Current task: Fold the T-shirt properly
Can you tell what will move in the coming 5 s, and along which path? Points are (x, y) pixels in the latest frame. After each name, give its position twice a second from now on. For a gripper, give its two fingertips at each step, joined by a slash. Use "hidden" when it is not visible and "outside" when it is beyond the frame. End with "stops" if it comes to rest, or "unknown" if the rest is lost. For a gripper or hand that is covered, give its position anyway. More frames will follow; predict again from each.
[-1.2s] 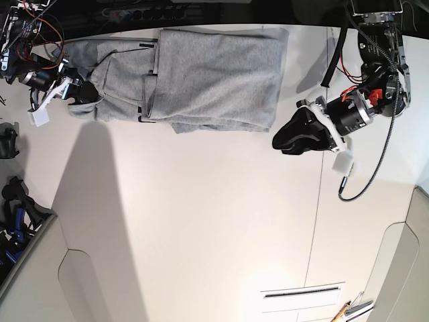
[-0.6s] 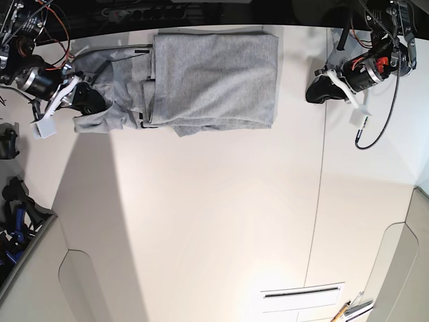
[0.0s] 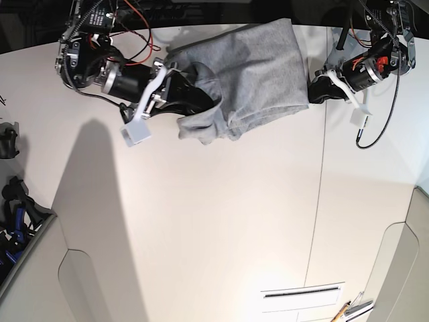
grey T-shirt: (241, 80) (252, 81) (258, 81) (258, 79) (253, 77) (255, 77) (256, 77) (259, 104) (212, 147) (142, 148) (139, 146)
robot's left gripper: (300, 91)/(299, 91) (300, 92)/(299, 92) (300, 92)/(299, 92) (300, 92)/(299, 92) (302, 95)/(301, 95) (375, 129)/(374, 129) stops
robot's right gripper: (199, 110)/(197, 111) (268, 95)/(266, 97) (278, 91)/(262, 106) (304, 80)/(290, 99) (240, 140)/(239, 140) (274, 107)/(274, 107) (252, 83)/(252, 84) (248, 99)/(248, 100) (180, 140)/(180, 140) (133, 186)/(133, 186) (147, 174)/(146, 175)

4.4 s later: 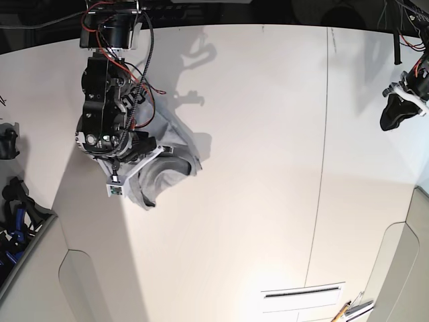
grey T-shirt: (142, 149) (139, 146) (138, 144) (138, 149) (126, 146) (103, 119) (70, 112) (64, 113) (64, 113) (62, 112) (59, 111)
robot's left gripper: (377, 127)/(376, 127) (377, 127)/(376, 127) (377, 126)/(376, 126) (376, 125)/(375, 125) (376, 125)/(375, 125) (376, 127)/(375, 127) (376, 127)/(375, 127) (376, 129)/(376, 129) (401, 103)/(400, 103) outside outside
robot's right gripper: (128, 160)/(128, 160) (160, 180)/(160, 180) (115, 161)/(114, 161) (116, 134)/(116, 134) (115, 128)/(115, 128) (80, 98)/(80, 98) (47, 97)/(47, 97) (27, 174)/(26, 173) (57, 106)/(57, 106) outside outside

